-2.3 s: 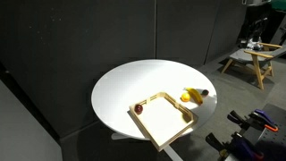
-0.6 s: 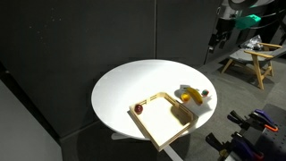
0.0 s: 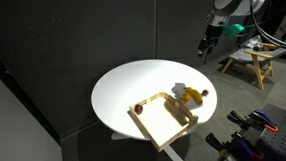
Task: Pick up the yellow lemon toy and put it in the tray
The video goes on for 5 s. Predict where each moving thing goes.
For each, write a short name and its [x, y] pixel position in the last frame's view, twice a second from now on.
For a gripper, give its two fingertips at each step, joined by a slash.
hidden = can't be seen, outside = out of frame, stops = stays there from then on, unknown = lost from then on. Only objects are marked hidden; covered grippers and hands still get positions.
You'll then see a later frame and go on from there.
gripper: [209, 54]/[201, 57] [205, 60]/[196, 63] [204, 68]/[196, 73] [202, 74]/[195, 79] [198, 79]/[190, 85] [197, 83]/[188, 88] [197, 83]/[188, 88] [196, 84]/[187, 90] [190, 87]/[181, 92] [186, 87]/[178, 93] [186, 89]/[178, 94]

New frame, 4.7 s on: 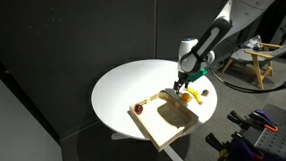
yellow lemon toy: [185, 97] [185, 97] [185, 97] [185, 97] [185, 97] [185, 95] [185, 91] [184, 89] [179, 93] [175, 96] [167, 100]
gripper: [186, 88]/[178, 93] [187, 90]/[179, 95] [188, 92]/[180, 97] [188, 93]/[180, 98] [186, 94]/[181, 97] [186, 92]/[181, 95] [186, 88]/[181, 91] [184, 86]/[180, 90] [179, 89]/[174, 94] [175, 92]/[170, 97] [171, 95]/[166, 100]

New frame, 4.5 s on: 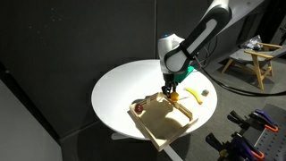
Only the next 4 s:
yellow lemon toy: [174, 97] [167, 101] [159, 105] [154, 105] [150, 105] [146, 105] stops
gripper: [175, 93]/[170, 97] [171, 96]/[165, 100] [171, 95]/[163, 102] [176, 94]/[167, 101] [184, 88]/[175, 95] [196, 82]/[186, 88] [207, 76]/[196, 82] [212, 72]/[201, 78] [215, 70]/[204, 75]

